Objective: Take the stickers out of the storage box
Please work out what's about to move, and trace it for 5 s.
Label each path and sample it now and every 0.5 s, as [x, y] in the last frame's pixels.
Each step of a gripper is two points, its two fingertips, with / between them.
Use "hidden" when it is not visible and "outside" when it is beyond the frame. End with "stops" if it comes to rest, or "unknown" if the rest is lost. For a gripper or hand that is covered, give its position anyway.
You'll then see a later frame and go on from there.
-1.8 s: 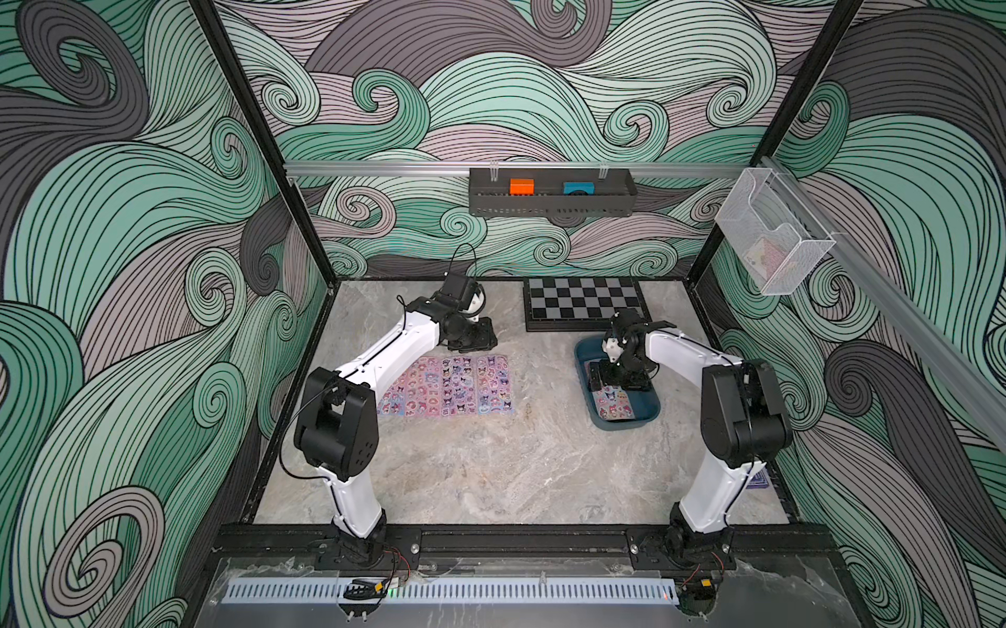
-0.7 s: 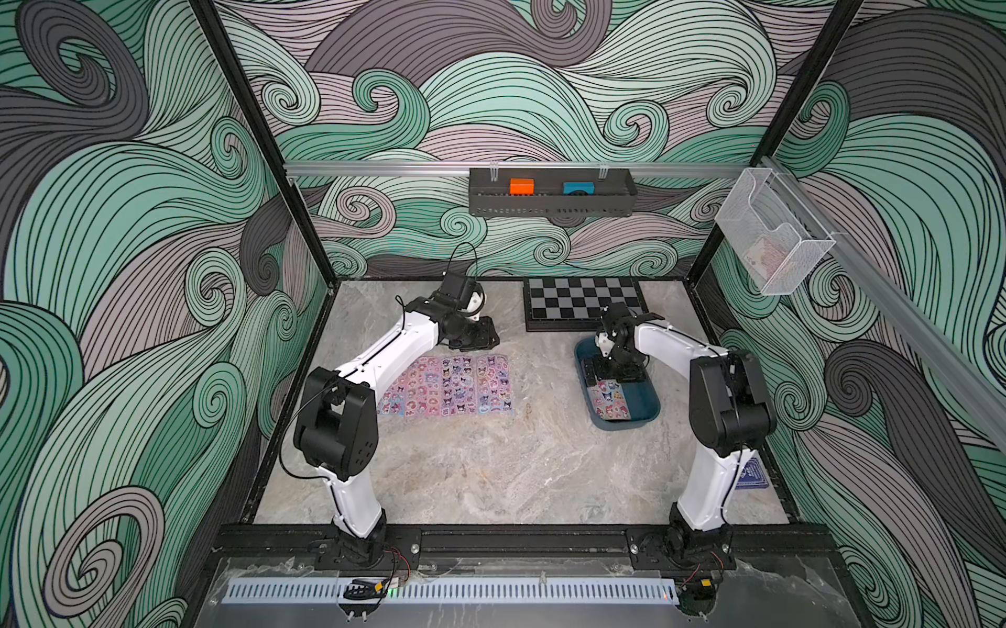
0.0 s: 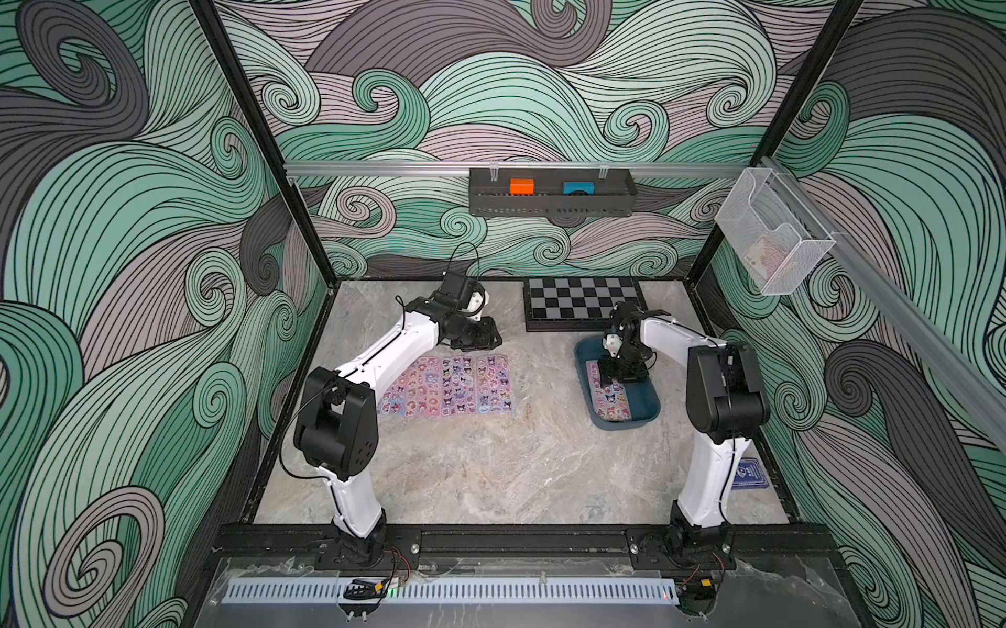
pastel sticker sheet: [608, 391] [608, 391] [608, 390] [607, 382] [608, 369] [594, 352] [585, 349] [582, 348] [580, 347] [545, 317] [545, 312]
left gripper: [503, 342]/[495, 345] [505, 341]/[497, 345] [505, 341]/[497, 345] [510, 339]/[503, 344] [523, 334]/[517, 341] [559, 347]/[553, 355] [575, 350]/[567, 358] [575, 350]/[568, 358] [574, 350]/[566, 358] [542, 320]/[538, 331] [544, 317]/[539, 327]
right gripper: [599, 363]/[602, 385] [589, 364]/[594, 388] [596, 367]/[599, 384] [605, 367]/[606, 375] [613, 355]/[613, 361] [601, 344]/[601, 351] [591, 342]/[591, 349] [586, 339]/[587, 346] [582, 336]/[583, 342] [555, 325]/[556, 331] [542, 317]/[544, 323]

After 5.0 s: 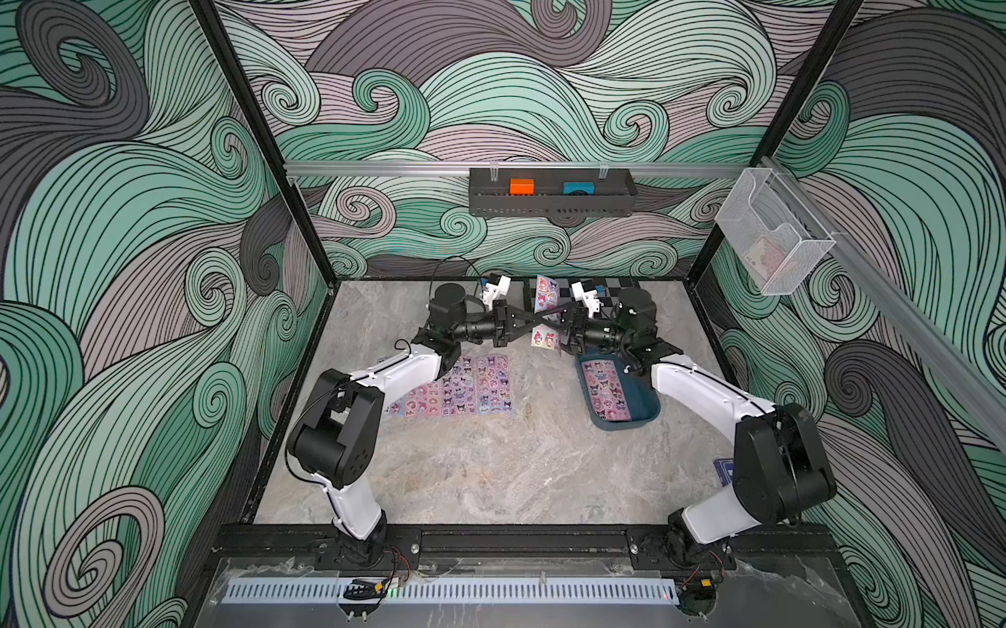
pastel sticker sheet: [545, 312] [550, 327] [549, 332] [538, 349] [529, 376] stops
left gripper: [544, 317]/[539, 327] [539, 333]/[536, 338] [531, 336]/[526, 342] [510, 337]/[502, 346] [494, 333]/[484, 344] [494, 333]/[484, 344] [494, 333]/[484, 344] [492, 333]/[483, 344] [489, 334]/[480, 345] [483, 333]/[474, 344] [479, 331]/[470, 342]
right gripper: [542, 317]/[544, 323] [550, 317]/[552, 322] [551, 332]/[552, 337] [538, 350]/[539, 355] [530, 374]/[532, 380] [540, 384]/[543, 389] [537, 382]/[540, 388] [537, 378]/[548, 385] [553, 360]/[563, 370] [582, 356]/[592, 367] [608, 363]/[619, 374]

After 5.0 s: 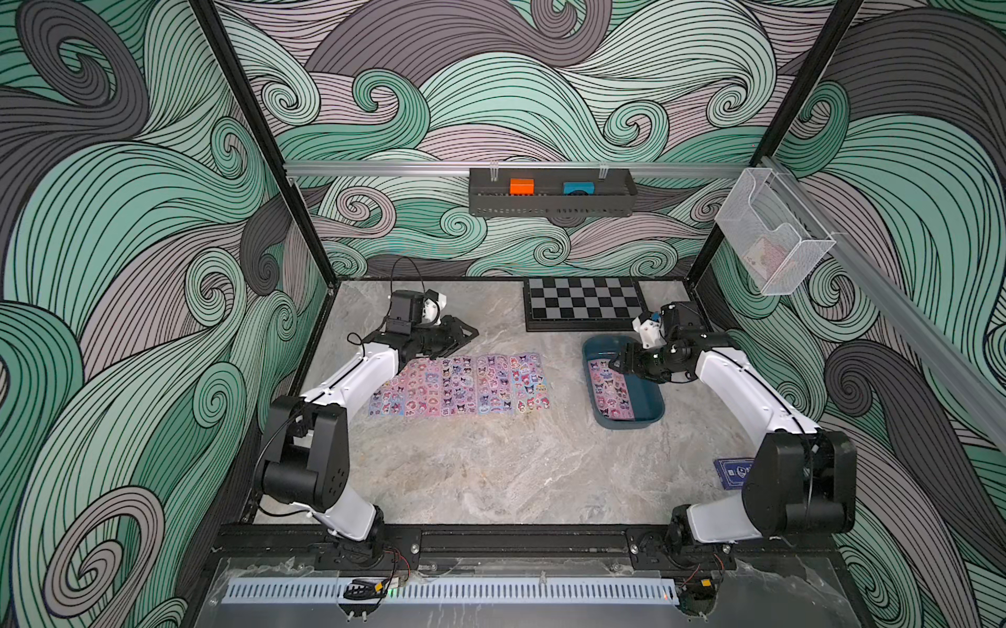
pink sticker sheet: [610, 389] [610, 389] [615, 389] [621, 388] [630, 388] [629, 387] [629, 387] [630, 389] [623, 384] [606, 373] [588, 363]
left gripper: [479, 331]/[470, 342] [501, 341]/[492, 350] [553, 355]/[542, 363] [599, 383]/[589, 391] [611, 397]/[602, 405] [576, 365]/[567, 374] [539, 339]/[529, 349] [513, 329]/[504, 338] [523, 331]/[514, 340] [550, 337]/[542, 348] [574, 339]/[566, 351]
right gripper: [608, 363]/[619, 374] [610, 371]/[605, 391] [602, 369]/[599, 392] [610, 361]/[608, 385] [615, 363]/[613, 388] [616, 363]/[615, 387] [619, 366]/[619, 388] [626, 373]/[625, 388] [621, 374]/[621, 382] [601, 368]/[601, 374] [578, 362]/[579, 367]

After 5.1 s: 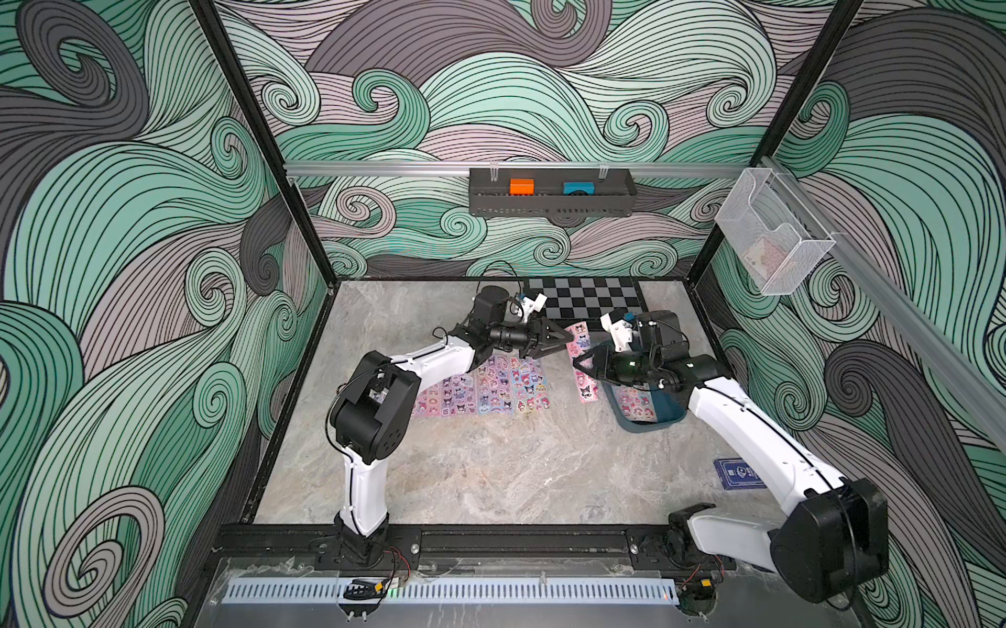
pink sticker sheet: [583, 361] [575, 360] [562, 356] [537, 346] [526, 336] [521, 341] [516, 343] [497, 340] [461, 333] [431, 331] [442, 334]
left gripper: [575, 336]/[567, 349] [574, 336]/[571, 341] [558, 332]/[555, 337] [537, 320]/[534, 325] [523, 313]/[521, 318] [508, 316]/[506, 321] [501, 320]/[499, 325] [470, 323]/[467, 331] [426, 324]/[421, 336] stops
right gripper: [572, 361]/[574, 366] [566, 356]/[567, 363] [560, 351]/[568, 364] [544, 338]/[557, 359] [526, 325]/[537, 351] [523, 332]/[533, 348] [520, 344]/[524, 350] [501, 347]/[504, 352] [459, 339]/[462, 344] [430, 331]/[433, 336] [443, 328]/[446, 333]

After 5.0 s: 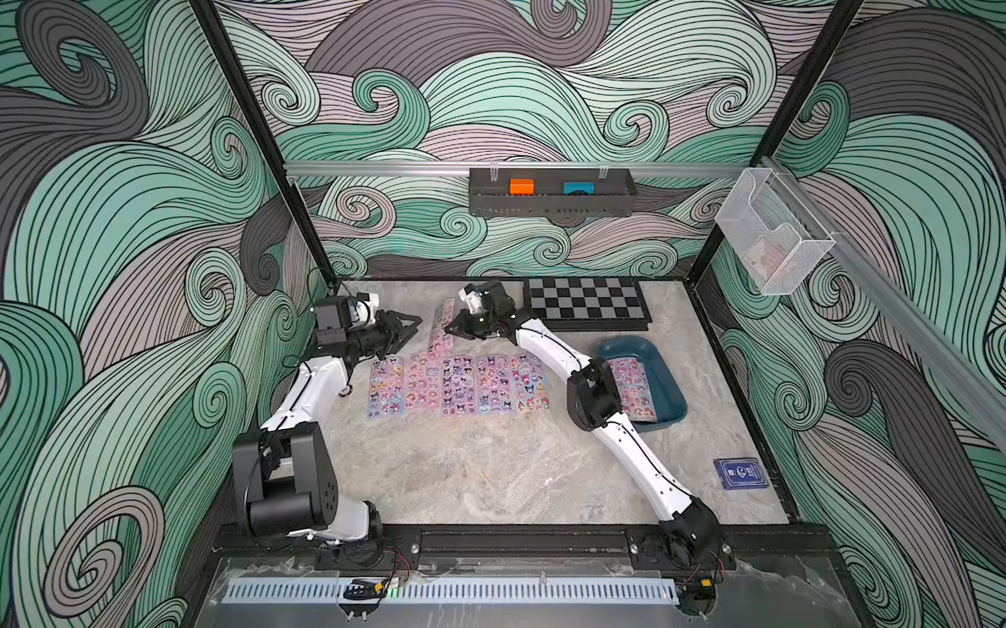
left gripper: [421, 319]/[417, 331] [422, 319]/[417, 331] [423, 319]/[418, 331] [423, 319]/[418, 331] [424, 319]/[419, 331] [424, 319]/[420, 331] [430, 319]/[425, 332] [445, 322]/[441, 333] [472, 324]/[466, 335] [484, 327]/[477, 338] [487, 322]/[480, 333]
right gripper: [443, 328]/[446, 333] [445, 332]/[448, 337] [442, 327]/[445, 332] [438, 320]/[441, 325] [443, 328]/[447, 333] [444, 334]/[450, 340] [472, 331]/[481, 341] [563, 322]/[571, 336] [619, 351]/[621, 369] [616, 361]/[613, 382] [614, 364]/[614, 387]

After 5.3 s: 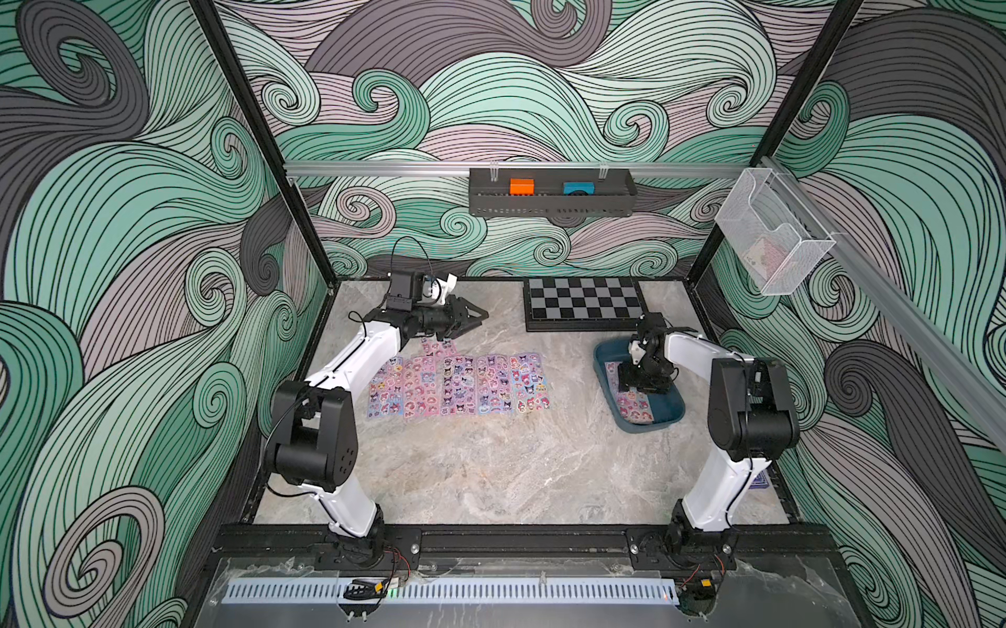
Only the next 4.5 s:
light pink sticker sheet: [629, 392] [628, 394] [623, 390] [627, 382] [606, 368] [585, 356] [568, 353] [552, 350] [518, 327] [491, 321]
left gripper: [489, 312]/[481, 323] [481, 309]/[475, 319] [481, 308]/[473, 317] [481, 309]/[475, 319] [519, 319]/[512, 330] [551, 326]/[544, 338] [548, 323]/[543, 332] [545, 320]/[543, 326] [517, 300]/[514, 305] [484, 300]/[481, 303]
right gripper: [619, 366]/[619, 389] [614, 369]/[614, 392] [611, 372]/[612, 392] [626, 377]/[626, 385] [603, 368]/[603, 374] [580, 360]/[582, 365] [571, 360]/[576, 368] stops

